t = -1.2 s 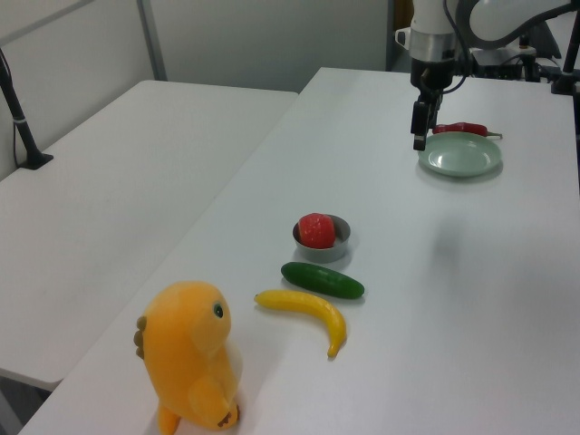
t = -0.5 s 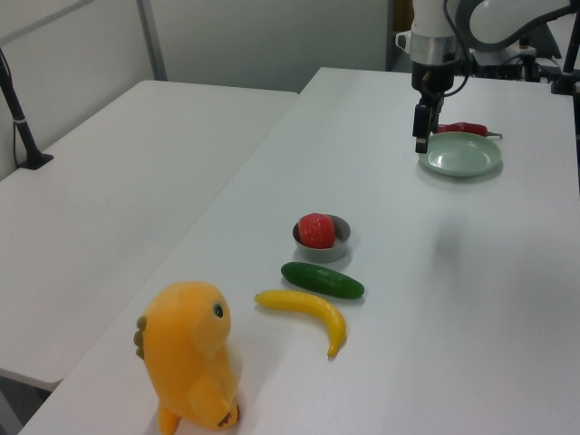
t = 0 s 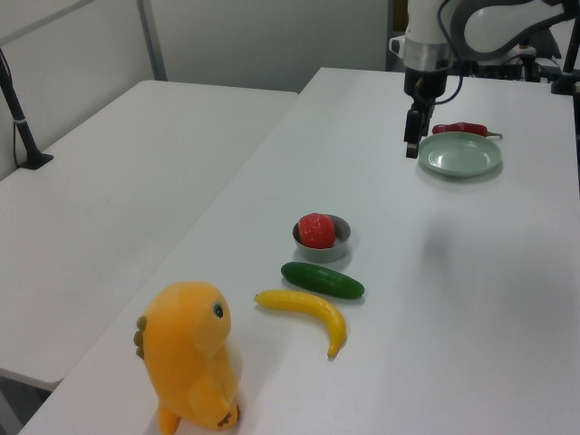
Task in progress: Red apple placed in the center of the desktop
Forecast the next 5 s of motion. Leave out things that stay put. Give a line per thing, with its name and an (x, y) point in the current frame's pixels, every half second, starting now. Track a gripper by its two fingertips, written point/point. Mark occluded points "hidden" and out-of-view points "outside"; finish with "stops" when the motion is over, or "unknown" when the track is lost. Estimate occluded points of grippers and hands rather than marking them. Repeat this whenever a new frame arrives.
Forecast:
red apple: (316, 232) (316, 232) (316, 232) (316, 232) (315, 232) (314, 231) (329, 184) (354, 146) (386, 152) (389, 172) (379, 181)
gripper: (422, 137)/(413, 158) (375, 158)/(360, 178) (327, 193)/(311, 215) (317, 215)/(303, 239) (315, 219)/(305, 238) (311, 218)/(301, 237) (309, 165)/(298, 182) (357, 131)/(348, 147) (385, 139)/(378, 156) (386, 163)/(379, 181) (376, 170)/(369, 187)

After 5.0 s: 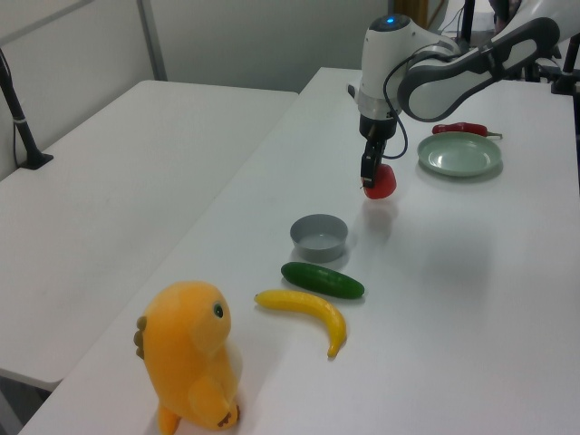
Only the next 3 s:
gripper: (376, 170)/(369, 187) (377, 176)/(370, 193) (378, 170)/(368, 194) (371, 166)/(362, 190) (399, 114)/(389, 137) (427, 91)/(409, 108) (432, 106)/(417, 124)

